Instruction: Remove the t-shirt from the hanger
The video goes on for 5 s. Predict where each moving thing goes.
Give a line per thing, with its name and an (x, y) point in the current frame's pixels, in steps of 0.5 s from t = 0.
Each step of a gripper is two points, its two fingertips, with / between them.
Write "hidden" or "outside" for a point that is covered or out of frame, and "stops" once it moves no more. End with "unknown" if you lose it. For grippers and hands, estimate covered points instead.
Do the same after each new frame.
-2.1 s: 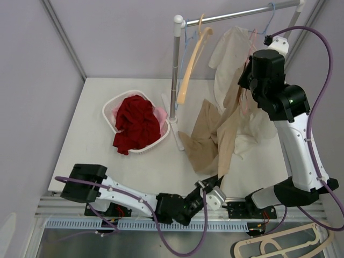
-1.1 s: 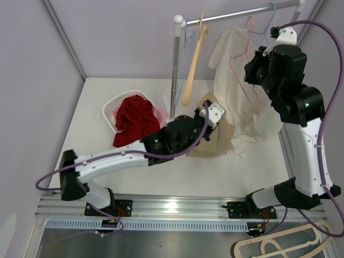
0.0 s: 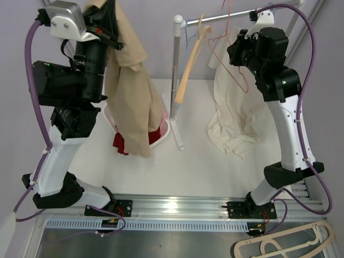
tan t-shirt: (132, 83) (135, 96) (138, 111) stops
white t-shirt: (243, 94) (243, 94) (247, 96) (247, 96) (245, 94) (245, 94) (245, 94) (246, 94) (245, 96) (245, 97) (245, 102)
pink wire hanger: (230, 54) (221, 59) (210, 60) (206, 61) (201, 59) (201, 60) (203, 61) (206, 60) (205, 59) (204, 58) (205, 56)
blue wire hanger: (262, 46) (262, 46) (262, 46) (262, 46) (262, 46) (262, 46) (262, 46) (262, 46) (263, 47) (264, 46) (266, 56)
robot's left gripper: outside (113, 37)/(113, 37) (129, 108)/(129, 108) (125, 118)/(143, 111) (144, 97)/(167, 99) (185, 104)/(206, 117) (182, 106)/(203, 120) (184, 108)/(204, 122) (184, 108)/(204, 122) (180, 109)/(201, 122) (175, 109)/(197, 122)
robot's right gripper: (229, 48)/(229, 48) (222, 56)/(222, 56) (210, 60)/(210, 60) (207, 59)/(215, 58) (241, 43)/(267, 44) (255, 45)/(281, 44) (260, 50)/(283, 48) (265, 48)/(273, 48) (267, 47)/(267, 47) (268, 46)/(268, 46) (273, 48)/(273, 48)

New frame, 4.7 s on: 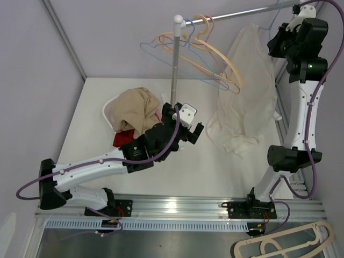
white t-shirt: (245, 97) (245, 105) (240, 116) (236, 122) (235, 121) (233, 124) (229, 139) (227, 150) (226, 153) (220, 161) (210, 163)
blue wire hanger: (265, 46) (266, 62) (262, 79) (259, 88) (256, 87) (253, 87) (250, 95) (244, 117) (252, 120) (244, 114) (235, 121)
robot's left gripper: (180, 109)/(200, 122) (178, 113)/(199, 126) (207, 139)/(220, 162) (230, 140)/(243, 162) (233, 133)/(247, 153) (245, 139)/(248, 143) (238, 165)/(238, 165) (236, 171)/(236, 171) (245, 124)/(245, 124) (209, 154)/(209, 154) (189, 164)/(189, 164)
robot's right gripper: (269, 43)/(269, 43) (270, 62)/(270, 62) (265, 83)/(265, 83) (259, 82)/(259, 82) (259, 82)/(259, 82) (256, 83)/(256, 83) (252, 80)/(252, 80) (259, 73)/(259, 73) (267, 73)/(267, 73) (258, 87)/(258, 87) (231, 114)/(241, 117)

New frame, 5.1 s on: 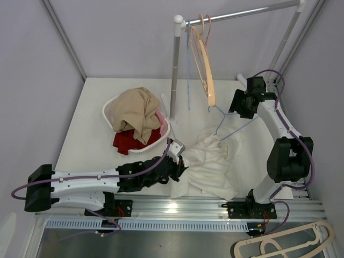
white t-shirt: (207, 164) (207, 164) (207, 164) (207, 164) (203, 162) (186, 151) (134, 113) (128, 102) (131, 103) (135, 125) (135, 125)
blue wire hanger: (232, 123) (232, 123) (230, 122) (228, 122) (236, 115) (252, 94) (276, 75) (279, 55) (279, 38) (273, 26) (263, 25)
robot's left gripper: (188, 164)/(188, 164) (190, 169)/(190, 169) (189, 167)/(189, 167) (188, 166)/(188, 166) (186, 166)/(186, 166) (161, 138)/(161, 138) (126, 55)/(126, 55) (119, 31)/(119, 31) (112, 31)/(112, 31) (132, 103)/(132, 103) (135, 106)/(136, 105)
robot's right gripper: (229, 112)/(240, 117) (222, 114)/(230, 119) (221, 115)/(225, 117) (220, 114)/(220, 114) (227, 103)/(227, 103) (248, 83)/(248, 83) (271, 67)/(271, 67) (272, 45)/(272, 45) (272, 27)/(272, 27) (264, 13)/(264, 13) (245, 15)/(245, 15)

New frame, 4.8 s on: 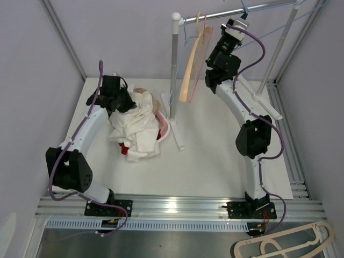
pink wire hanger: (200, 59) (203, 59) (202, 60) (201, 59) (207, 60) stops
blue wire hanger: (263, 23) (262, 30) (255, 43) (243, 48) (237, 52) (236, 53) (237, 53) (239, 54) (241, 52) stops
robot's left gripper: (135, 106)/(135, 106) (134, 110)/(139, 107) (133, 110)/(141, 105) (134, 111)/(143, 106) (131, 112)/(147, 106) (119, 110)/(138, 108) (115, 123)/(135, 122) (127, 109)/(145, 104) (127, 123)/(143, 116) (107, 104)/(127, 98) (105, 133)/(125, 131)
robot's right gripper: (247, 13)/(247, 13) (248, 23)/(248, 23) (248, 27)/(251, 28) (252, 31)/(255, 33) (254, 34)/(268, 41) (245, 71)/(271, 79) (243, 112)/(266, 116) (233, 121)/(255, 124) (234, 123)/(255, 125) (231, 124)/(252, 126) (229, 126)/(250, 128)

